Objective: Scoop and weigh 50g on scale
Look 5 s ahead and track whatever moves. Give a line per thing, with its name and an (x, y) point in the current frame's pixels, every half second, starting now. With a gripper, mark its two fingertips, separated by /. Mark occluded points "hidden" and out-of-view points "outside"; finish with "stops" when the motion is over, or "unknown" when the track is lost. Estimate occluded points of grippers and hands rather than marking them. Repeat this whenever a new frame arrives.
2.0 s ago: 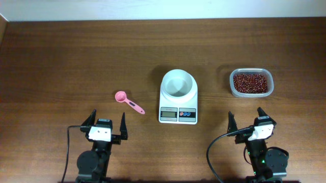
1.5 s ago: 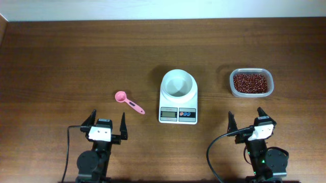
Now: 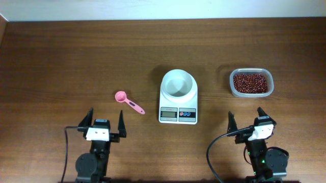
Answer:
pink measuring scoop: (128, 102) (128, 102) (128, 102) (128, 102) (128, 102) (128, 102) (128, 102) (128, 102) (128, 102) (130, 100) (132, 96)
robot's left gripper: (93, 108)/(121, 111) (83, 104)/(115, 105) (86, 103)/(117, 106) (79, 98)/(110, 97) (101, 78)/(128, 75) (107, 86)/(131, 76) (96, 96)/(115, 82) (102, 96)/(116, 86) (112, 100)/(121, 94) (118, 100)/(119, 99) (123, 102)/(125, 98)

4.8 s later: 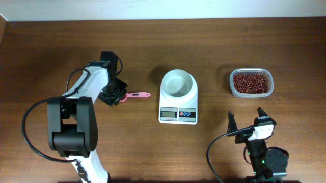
pink measuring scoop: (132, 96) (133, 96) (134, 97) (134, 101) (134, 97) (133, 92) (133, 87) (132, 86) (131, 86) (131, 85) (138, 77)
robot's left gripper: (118, 103)/(122, 99) (121, 102)/(124, 98) (122, 102)/(122, 102) (122, 102)/(122, 102) (108, 98)/(108, 98) (103, 105)/(103, 105) (122, 102)/(122, 102) (122, 102)/(122, 102) (122, 101)/(122, 101) (122, 101)/(122, 101) (124, 86)/(124, 86)
robot's right gripper: (231, 112)/(258, 108) (231, 112)/(258, 108) (231, 112)/(258, 108) (231, 112)/(258, 108) (231, 112)/(258, 108) (231, 112)/(258, 108) (226, 113)/(252, 108) (235, 107)/(223, 119) (249, 104)/(234, 108) (232, 85)/(242, 98) (199, 108)/(203, 106)

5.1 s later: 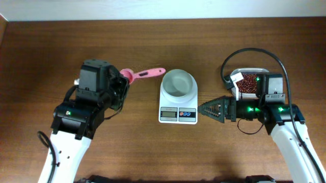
pink measuring scoop: (140, 75) (145, 95) (150, 100) (153, 103) (155, 105) (161, 105) (167, 107) (168, 109) (169, 110) (170, 112) (171, 115)
robot's left gripper: (126, 81)/(126, 81) (130, 100)/(130, 100) (137, 106)/(137, 106) (136, 110)/(136, 110) (141, 112)/(141, 112) (145, 112)/(145, 112) (152, 112)/(152, 112) (154, 115)/(154, 115) (154, 115)/(154, 115) (154, 116)/(154, 115) (147, 118)/(154, 108)
robot's right gripper: (199, 109)/(202, 106) (199, 109)/(202, 106) (199, 98)/(202, 96) (177, 100)/(184, 100) (167, 103)/(178, 103) (169, 102)/(176, 104) (168, 106)/(172, 107) (168, 106)/(171, 107) (168, 108)/(170, 108) stops

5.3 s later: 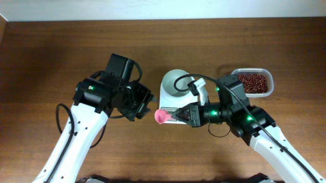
pink measuring scoop: (172, 116) (213, 112) (234, 89) (218, 85) (215, 94) (228, 95) (240, 96) (250, 95) hidden hidden (264, 77)
robot's left gripper: (149, 110)/(154, 101) (147, 107)/(153, 95) (141, 108)/(166, 98) (131, 96)/(157, 89) (142, 89)/(148, 88) (146, 86)/(146, 86) (154, 95)/(154, 95) (166, 100)/(166, 100) (158, 97)/(180, 112) (158, 97)/(180, 112) (164, 101)/(174, 108)
robot's right gripper: (174, 115)/(174, 115) (215, 111)/(215, 111) (238, 91)/(238, 91) (214, 86)/(214, 86) (223, 95)/(223, 94) (223, 94)/(223, 94) (239, 99)/(239, 99) (251, 97)/(251, 97) (254, 91)/(254, 91) (265, 80)/(266, 80) (263, 75)/(263, 75)

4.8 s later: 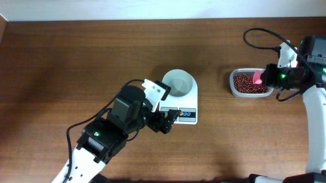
pink measuring scoop: (264, 78) (265, 75) (267, 74) (267, 82) (267, 84) (262, 85) (260, 85) (262, 83) (254, 80) (242, 79) (231, 78)
robot's left gripper: (158, 97)/(180, 112) (172, 105)/(172, 105) (171, 107)/(191, 120) (171, 107)/(192, 120) (171, 107)/(191, 120) (171, 107)/(191, 120) (171, 107)/(191, 120) (171, 107)/(191, 120) (171, 107)/(191, 120) (171, 107)/(191, 120) (178, 111)/(184, 116)
robot's right gripper: (263, 76)/(263, 76) (263, 74)/(264, 74) (265, 73)/(266, 73) (267, 79)/(267, 79) (267, 83)/(267, 83) (260, 83)/(260, 84) (258, 84)/(258, 84) (266, 81)/(266, 81) (262, 78)/(262, 78) (250, 76)/(250, 76) (235, 77)/(235, 77)

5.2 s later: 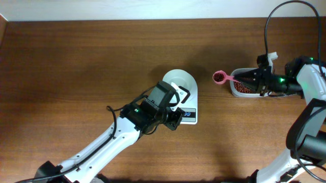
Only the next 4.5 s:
robot's left gripper: (181, 114)/(181, 114) (179, 115)/(179, 115) (182, 110)/(182, 110) (185, 113)/(185, 113) (184, 112)/(184, 112) (183, 114)/(183, 114) (180, 113)/(180, 113) (166, 99)/(169, 102) (135, 103)/(147, 115) (131, 98)/(149, 120)

